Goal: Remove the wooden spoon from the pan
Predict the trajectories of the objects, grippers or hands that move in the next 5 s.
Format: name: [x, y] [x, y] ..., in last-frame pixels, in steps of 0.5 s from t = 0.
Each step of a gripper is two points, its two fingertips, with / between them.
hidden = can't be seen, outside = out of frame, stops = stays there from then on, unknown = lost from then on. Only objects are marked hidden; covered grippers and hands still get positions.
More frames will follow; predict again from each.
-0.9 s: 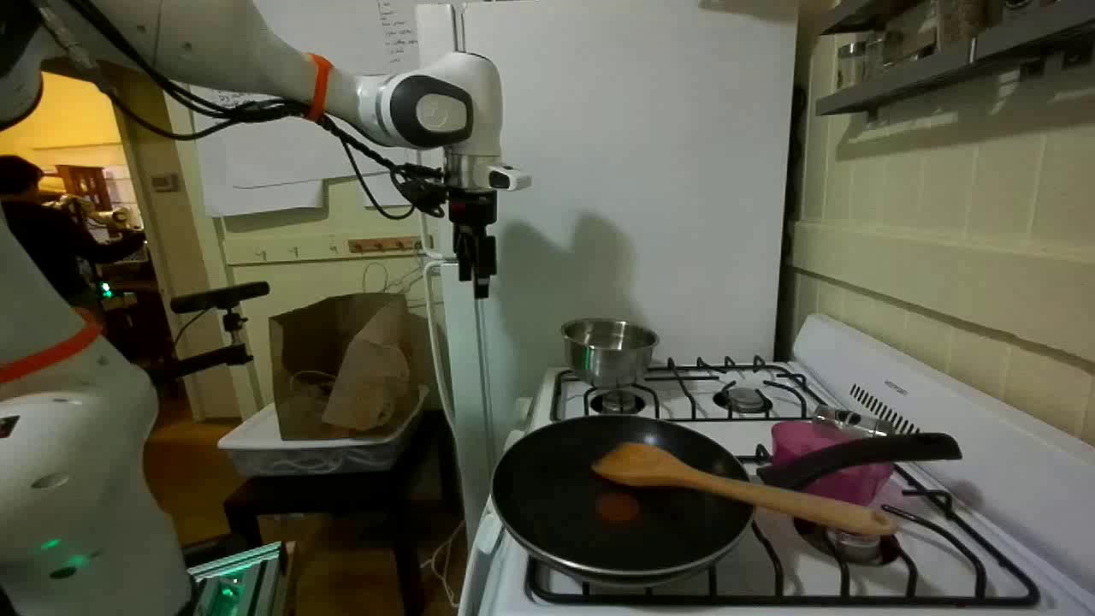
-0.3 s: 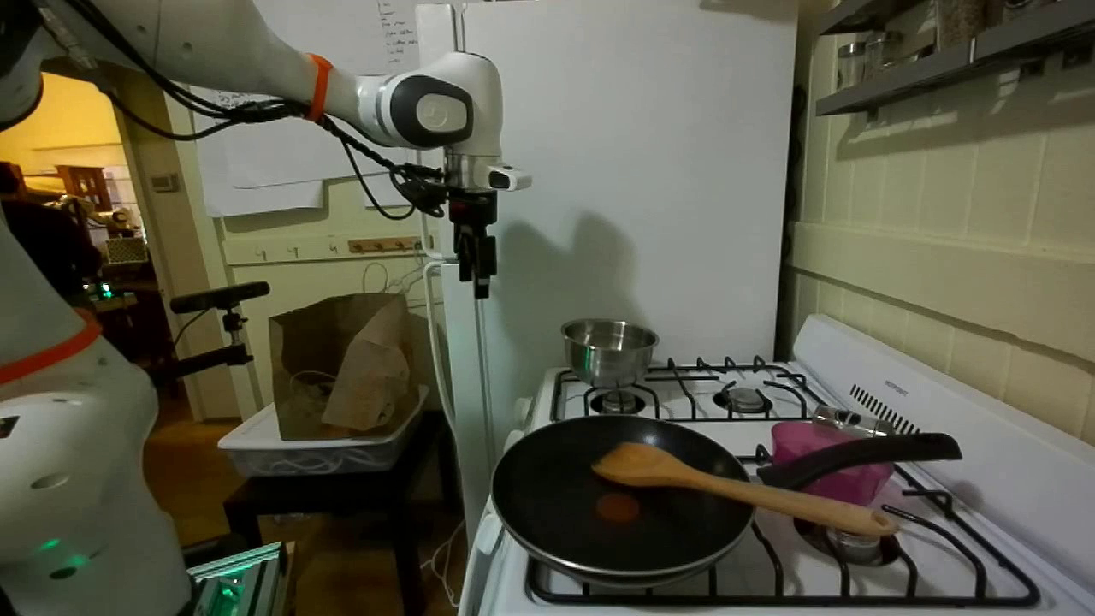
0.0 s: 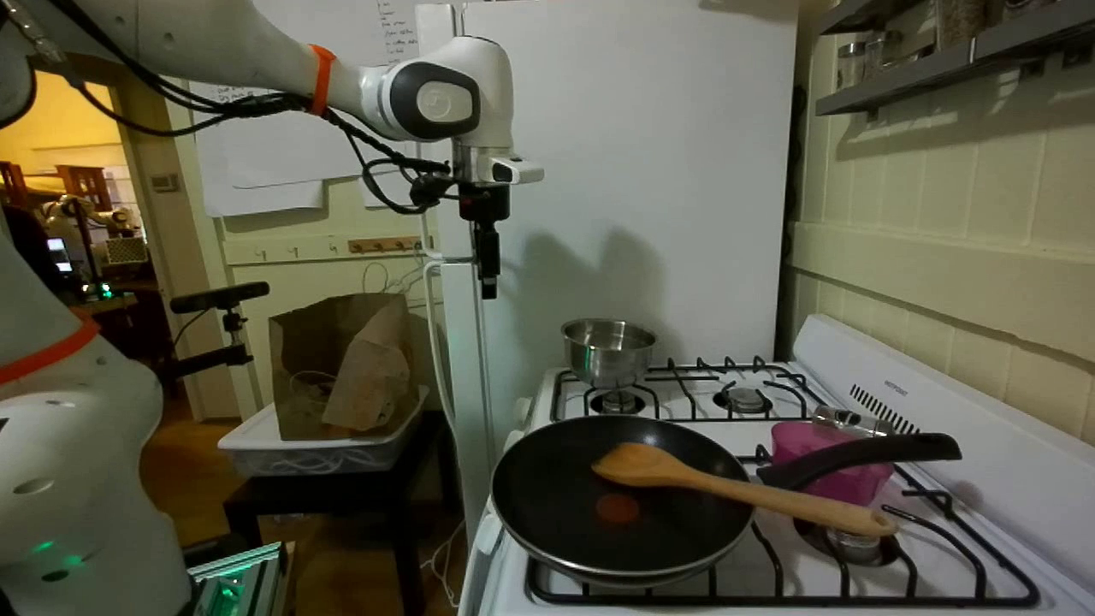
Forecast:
wooden spoon: [737, 489] [737, 489] [737, 489] [737, 489] [737, 489] [737, 489] [737, 489] [737, 489] [734, 498] [731, 497] [726, 424]
gripper: [491, 298]/[486, 281] [485, 323]/[502, 300] [533, 338]/[562, 306] [546, 352]/[583, 318] [601, 414]/[655, 372] [646, 461]/[701, 416] [678, 493]/[716, 458] [689, 495]/[711, 473] [692, 507]/[710, 489] [698, 513]/[709, 502] [710, 429]/[718, 419]

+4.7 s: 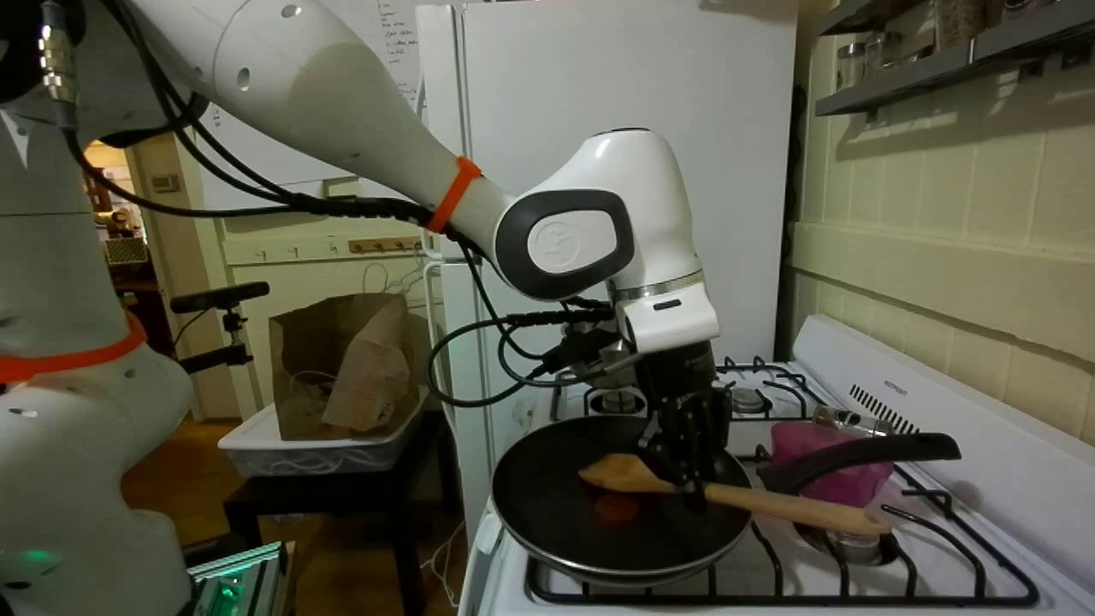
wooden spoon: [731, 495] [724, 388] [717, 282] [689, 342] [691, 370] [690, 382] [699, 406] [700, 427] [700, 438] stops
gripper: [699, 509]/[709, 498] [720, 369]/[724, 360] [718, 301]/[715, 295] [694, 366]/[691, 359] [697, 382]/[694, 374] [692, 396]/[690, 388] [698, 423]/[696, 415] [692, 441]/[690, 433] [684, 444]/[681, 429] [704, 396]/[698, 366] [685, 324]/[693, 311]

